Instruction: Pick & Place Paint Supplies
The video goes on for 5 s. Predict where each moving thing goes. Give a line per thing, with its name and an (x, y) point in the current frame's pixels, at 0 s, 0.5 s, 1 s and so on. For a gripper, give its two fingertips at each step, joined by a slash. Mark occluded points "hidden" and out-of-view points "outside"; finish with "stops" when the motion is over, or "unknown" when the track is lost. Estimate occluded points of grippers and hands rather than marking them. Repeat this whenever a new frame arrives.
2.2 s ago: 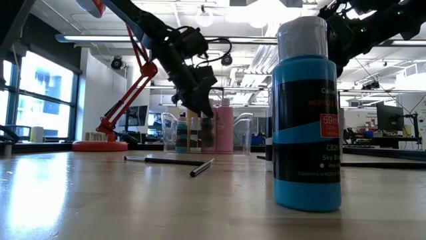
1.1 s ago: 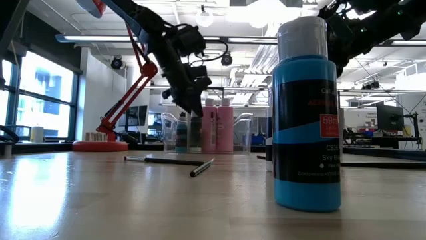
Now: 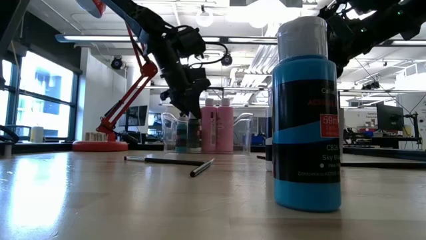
robot's left gripper: (193, 119)/(198, 119) (193, 119)/(198, 119) (191, 119)/(201, 119) (200, 115)/(210, 113) (211, 112)/(214, 111) (219, 102)/(219, 102) (160, 100)/(160, 100) (179, 90)/(179, 90) (186, 95)/(186, 95) (195, 102)/(195, 102) (195, 102)/(195, 102)
robot's right gripper: (292, 75)/(292, 75) (292, 75)/(292, 75) (292, 75)/(292, 75) (292, 75)/(292, 75) (292, 75)/(292, 75) (292, 75)/(292, 75) (292, 77)/(292, 77) (289, 75)/(289, 75) (289, 74)/(289, 75) (288, 73)/(288, 73) (272, 91)/(272, 91)

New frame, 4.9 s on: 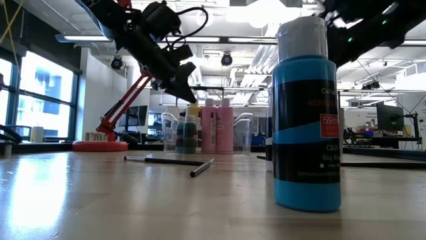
robot's right gripper: (280, 84)/(280, 84) (247, 107)/(247, 107) (239, 115)/(239, 115) (236, 126)/(236, 126) (239, 124)/(239, 124) (242, 123)/(242, 123) (231, 92)/(231, 92) (252, 71)/(252, 71) stops

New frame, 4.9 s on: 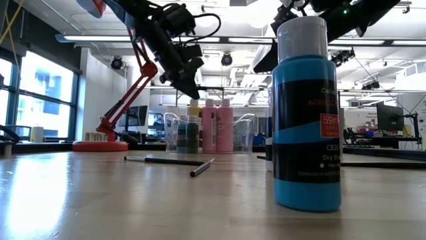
dark green paint bottle: (192, 134) (192, 134) (192, 134) (191, 134) (189, 134) (188, 134) (186, 134) (183, 134) stops
robot's left gripper: (196, 99)/(198, 99) (201, 98)/(202, 98) (205, 117)/(205, 117) (200, 121)/(200, 121) (196, 123)/(196, 123) (191, 123)/(191, 123) (186, 124)/(186, 124) (184, 124)/(184, 124) (187, 123)/(187, 123) (206, 99)/(206, 99) (189, 88)/(189, 88)

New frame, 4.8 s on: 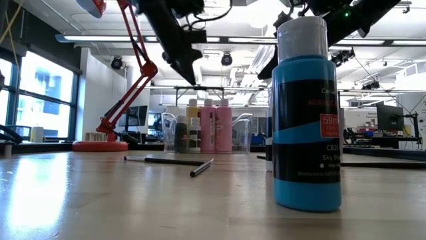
robot's left gripper: (195, 86)/(195, 86) (183, 101)/(183, 101) (167, 106)/(167, 106) (151, 94)/(151, 94) (144, 86)/(144, 86) (145, 89)/(145, 89) (145, 89)/(145, 89) (152, 86)/(152, 86) (153, 88)/(153, 88) (155, 85)/(155, 85) (155, 85)/(155, 85)
robot's right gripper: (258, 78)/(258, 78) (260, 82)/(260, 82) (260, 82)/(260, 82) (263, 86)/(263, 86) (273, 89)/(273, 89) (330, 72)/(330, 72) (403, 57)/(403, 58) outside outside outside outside

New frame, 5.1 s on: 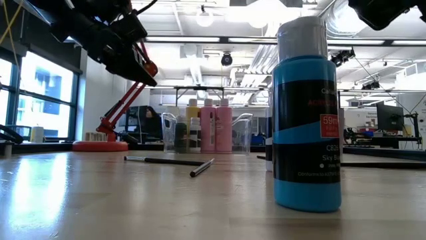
robot's right gripper: outside (414, 7)/(423, 18) outside outside outside outside outside outside outside outside outside

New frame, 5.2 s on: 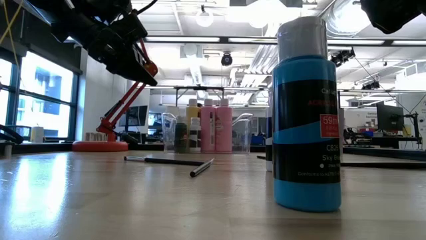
red paint bottle: hidden hidden hidden hidden (423, 98) (378, 89) (302, 69) (249, 53) (236, 57) (226, 72) (226, 95)
robot's left gripper: (155, 85)/(155, 85) (155, 85)/(155, 85) (155, 85)/(155, 85) (155, 85)/(155, 85) (155, 85)/(155, 85) (154, 86)/(154, 86) (149, 91)/(149, 91) (149, 91)/(149, 91) stops
robot's right gripper: outside outside outside outside outside (372, 59)/(377, 65) (292, 51)/(297, 59) (253, 27)/(257, 33) (241, 44)/(246, 48) (229, 58)/(234, 61) (228, 85)/(233, 87)

